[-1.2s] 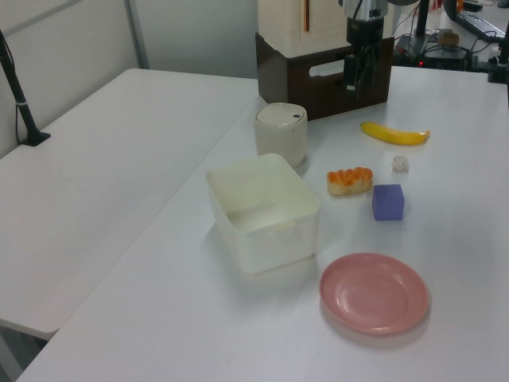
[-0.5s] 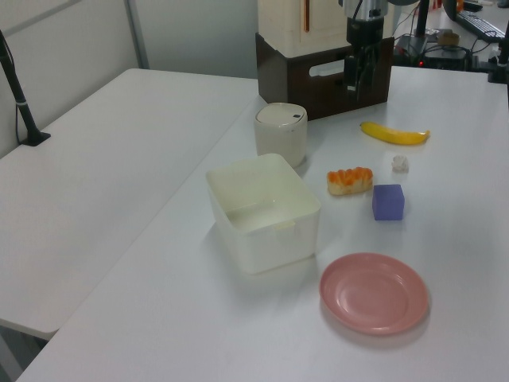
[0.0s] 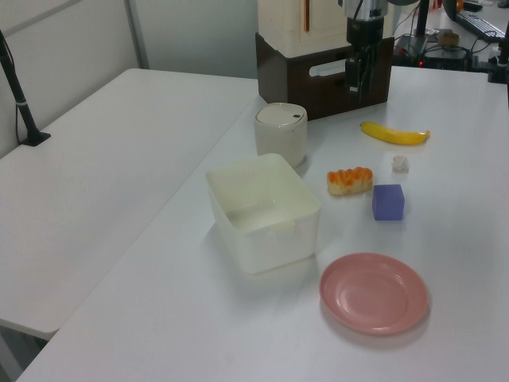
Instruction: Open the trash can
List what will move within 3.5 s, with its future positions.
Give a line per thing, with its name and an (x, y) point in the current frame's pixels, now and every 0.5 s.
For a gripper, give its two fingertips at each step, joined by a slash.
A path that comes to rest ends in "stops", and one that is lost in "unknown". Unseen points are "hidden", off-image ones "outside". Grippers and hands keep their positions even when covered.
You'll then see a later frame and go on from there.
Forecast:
gripper: (365, 89)/(355, 100) (338, 89)/(336, 91) (300, 96)/(299, 97) (291, 107)/(289, 109) (290, 116)/(289, 117) (302, 95)/(298, 99) (350, 65)/(336, 79) (364, 62)/(350, 76)

